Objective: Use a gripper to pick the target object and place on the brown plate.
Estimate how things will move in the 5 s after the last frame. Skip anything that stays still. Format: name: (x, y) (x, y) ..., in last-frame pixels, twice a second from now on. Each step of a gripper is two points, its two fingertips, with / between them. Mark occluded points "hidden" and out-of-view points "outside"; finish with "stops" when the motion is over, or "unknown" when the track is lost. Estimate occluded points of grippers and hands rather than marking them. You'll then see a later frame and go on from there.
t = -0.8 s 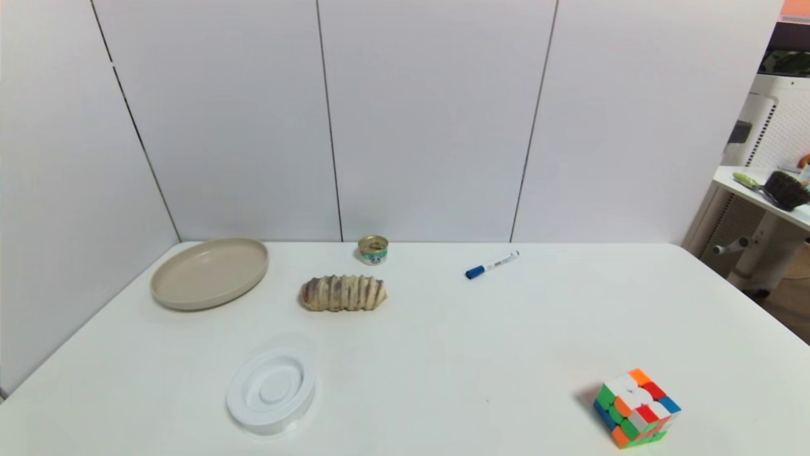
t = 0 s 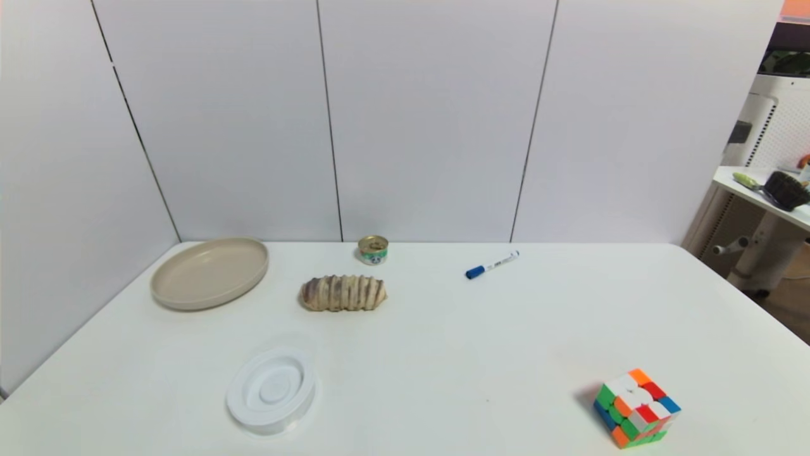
white round plastic dish: (271, 393) (271, 393) (271, 393) (271, 393) (271, 393) (271, 393) (271, 393) (271, 393) (271, 392) (274, 383) (277, 374)
robot's left gripper: outside outside/(69, 380) (165, 315)/(178, 409) (223, 297)/(242, 363) (270, 280)/(295, 328) (262, 296)/(286, 345) (255, 300)/(275, 351) (258, 305)/(277, 354) (261, 307)/(281, 356) (266, 312)/(283, 353) (274, 332)/(275, 336)

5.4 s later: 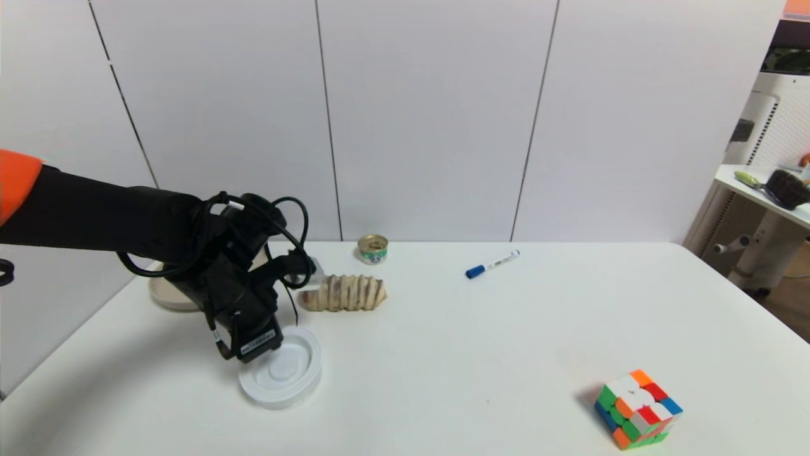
white round plastic dish: (280, 367) (252, 285) (233, 247) (223, 240) (228, 257) stops
robot's left gripper: (277, 329)/(278, 333) (247, 255)/(250, 258) (203, 201)/(206, 203) (198, 223)/(201, 224) (192, 230)/(209, 238) (149, 212)/(185, 229) (84, 328)/(142, 361) (37, 443)/outside outside outside outside

